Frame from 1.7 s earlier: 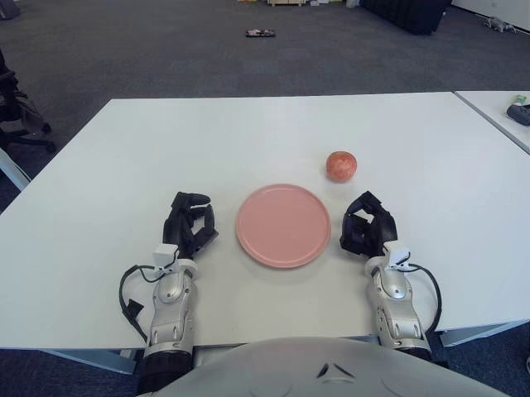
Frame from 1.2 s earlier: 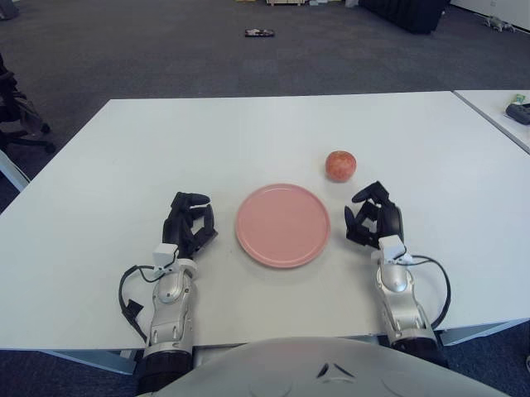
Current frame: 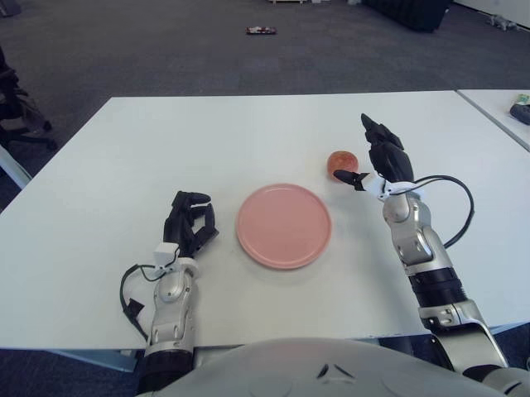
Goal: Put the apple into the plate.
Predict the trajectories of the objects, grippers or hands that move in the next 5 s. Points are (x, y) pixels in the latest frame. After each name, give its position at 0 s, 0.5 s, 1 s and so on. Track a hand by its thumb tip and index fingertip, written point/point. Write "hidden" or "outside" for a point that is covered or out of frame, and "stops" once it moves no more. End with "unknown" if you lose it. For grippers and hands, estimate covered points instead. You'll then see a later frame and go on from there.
right robot hand: (335, 173)/(363, 115) (332, 171)/(354, 117) (330, 170)/(345, 119) (335, 181)/(347, 137) (337, 182)/(348, 141) (339, 181)/(350, 143) (340, 182)/(350, 145) (335, 181)/(342, 143) (330, 176)/(335, 135) (327, 170)/(331, 127) (324, 167)/(328, 120)

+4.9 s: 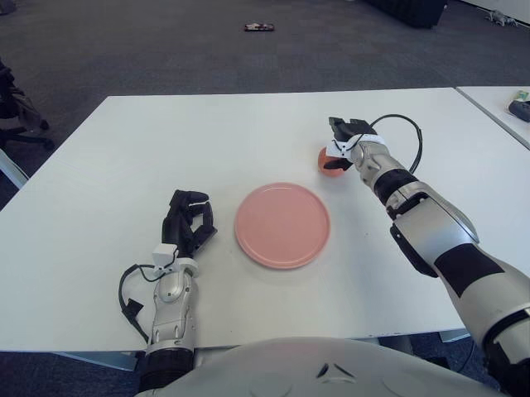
red apple: (333, 161) (333, 162) (333, 162) (333, 162) (335, 163) (336, 164) (338, 164) (339, 163) (335, 162) (331, 160) (325, 154)
right robot hand: (325, 166)/(330, 120) (320, 168)/(323, 122) (321, 178)/(325, 137) (325, 183)/(327, 144) (325, 182)/(330, 145) (328, 183)/(333, 146) (332, 183)/(338, 148) (333, 181)/(342, 148) (328, 179)/(339, 147) (323, 177)/(336, 146) (316, 169)/(331, 139)

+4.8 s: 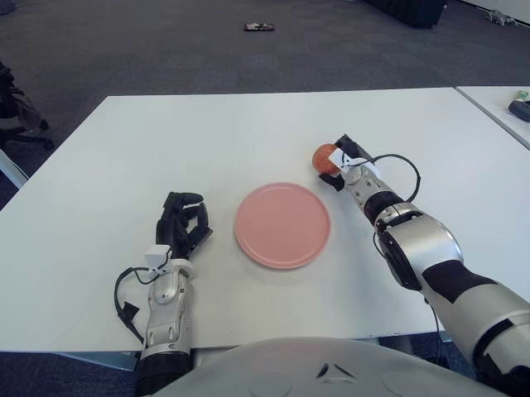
red apple: (328, 160) (320, 145) (315, 136) (300, 143) (295, 159) (292, 178) (289, 197) (292, 203) (277, 203) (263, 193) (270, 197)
right robot hand: (320, 175)/(334, 145) (310, 160)/(326, 131) (305, 152)/(320, 120) (294, 163)/(293, 126) (293, 180)/(283, 143) (295, 200)/(277, 164) (296, 219)/(272, 184) (303, 222)/(277, 187) (293, 219)/(271, 180) (291, 220)/(266, 167) (293, 219)/(269, 152)

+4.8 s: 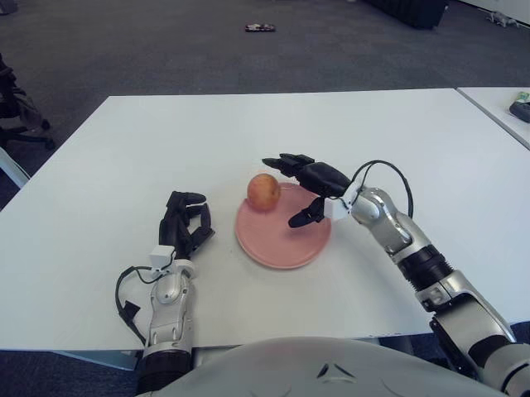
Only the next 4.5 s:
red apple: (263, 192) (281, 205) (286, 203) (287, 201) (279, 199) (271, 198) (288, 202) (296, 210) (289, 205) (288, 205)
right robot hand: (290, 223)/(263, 160) (298, 213)/(277, 139) (327, 206)/(312, 150) (347, 202)/(338, 162) (353, 199)/(350, 176) (359, 197)/(363, 190) (348, 204)/(351, 199) (344, 206)/(345, 202) stops

